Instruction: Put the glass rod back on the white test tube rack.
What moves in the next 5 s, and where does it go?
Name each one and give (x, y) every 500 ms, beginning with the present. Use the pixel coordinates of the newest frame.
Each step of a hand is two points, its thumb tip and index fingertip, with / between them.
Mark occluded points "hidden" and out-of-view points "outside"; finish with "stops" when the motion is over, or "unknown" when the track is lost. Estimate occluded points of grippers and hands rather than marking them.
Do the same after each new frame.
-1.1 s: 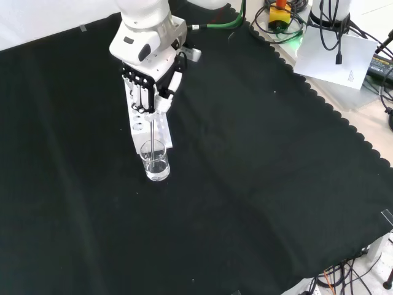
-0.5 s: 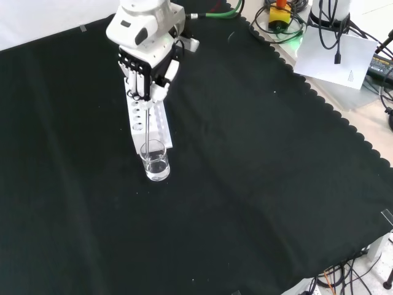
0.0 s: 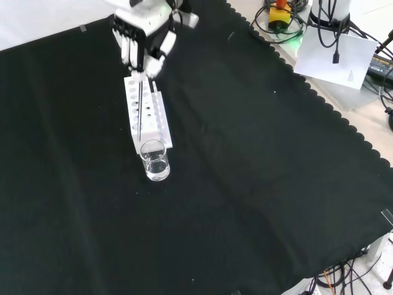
glass rod: (140, 106) (136, 75) (137, 57) (136, 61) (135, 64) (134, 70) (134, 77) (136, 85) (136, 93) (136, 95) (136, 97)
white robot hand: (148, 74)/(139, 77) (144, 42)/(134, 45) (142, 28)/(133, 31) (142, 31)/(132, 34) (141, 34)/(132, 37) (139, 41)/(130, 44) (138, 49)/(129, 53) (140, 58)/(132, 62) (139, 66)/(131, 70) (138, 69)/(130, 74) (138, 72)/(129, 76)

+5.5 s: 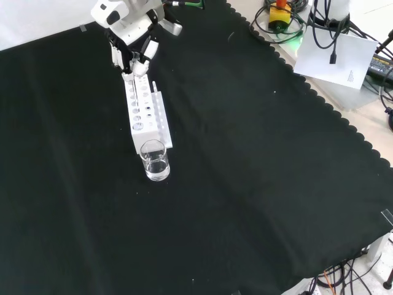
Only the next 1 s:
white robot hand: (137, 74)/(128, 78) (138, 74)/(129, 78) (142, 70)/(118, 77)

